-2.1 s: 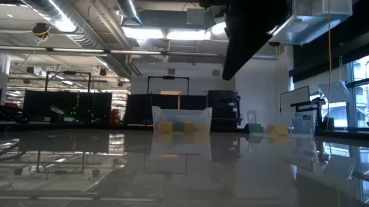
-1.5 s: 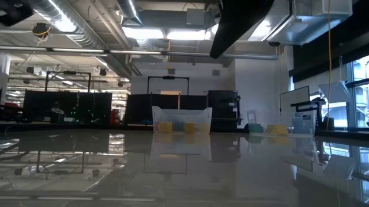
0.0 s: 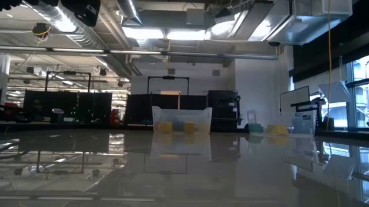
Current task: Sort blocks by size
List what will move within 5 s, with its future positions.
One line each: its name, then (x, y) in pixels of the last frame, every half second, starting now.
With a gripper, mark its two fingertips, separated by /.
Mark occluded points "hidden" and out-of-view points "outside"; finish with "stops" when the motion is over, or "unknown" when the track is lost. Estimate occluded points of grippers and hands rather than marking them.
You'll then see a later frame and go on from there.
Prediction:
robot's left gripper: outside outside outside outside outside outside (92, 11)/outside (90, 21)/(71, 1) stops

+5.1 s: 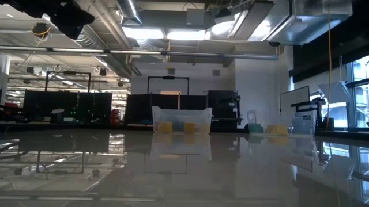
robot's left gripper: (91, 19)/(72, 0) outside (69, 15)/outside outside outside outside outside outside outside outside outside
robot's right gripper: outside outside/(315, 10) (227, 35)/(232, 40) (226, 59)/(231, 61) (224, 56)/(228, 60) (223, 55)/(227, 59) (223, 55)/(227, 59) (220, 52)/(224, 56) stops

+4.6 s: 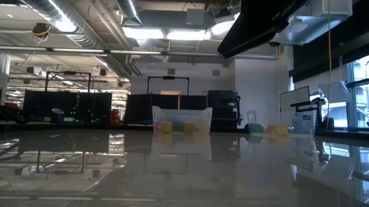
robot's right gripper: (220, 52)/(224, 57) (219, 52)/(224, 56) (219, 51)/(224, 55) (219, 51)/(224, 56) (214, 45)/(220, 50) (170, 7)/(176, 10) outside outside outside outside outside

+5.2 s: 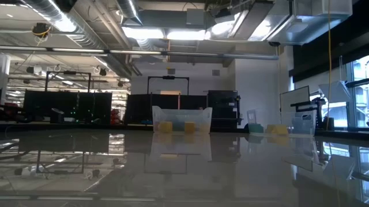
blue block: hidden hidden (246, 75) (254, 93) (263, 111) (271, 129) stops
robot's left gripper: outside (95, 15)/(91, 1) (98, 21)/(94, 9) (99, 20)/(94, 9) (101, 15)/(96, 3) (131, 22)/(129, 14) (139, 29)/(139, 28) (114, 41)/(114, 41) (108, 50)/(108, 50) (103, 54)/(103, 54) (103, 64)/(103, 64)
robot's right gripper: outside (197, 24)/(200, 21) (242, 79)/(246, 77) (270, 104)/(275, 101) (266, 106)/(276, 101) (226, 76)/(230, 78) (221, 84)/(221, 84) (238, 62)/(238, 62) (265, 59)/(265, 59) (278, 67)/(278, 68) (281, 78)/(281, 78)

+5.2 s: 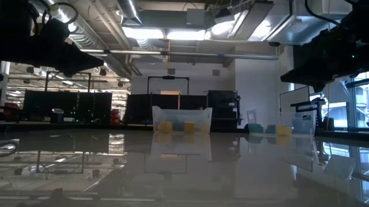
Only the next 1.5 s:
robot's right gripper: (282, 80)/(282, 80) (281, 73)/(281, 73) (283, 68)/(282, 68) (282, 68)/(282, 68)

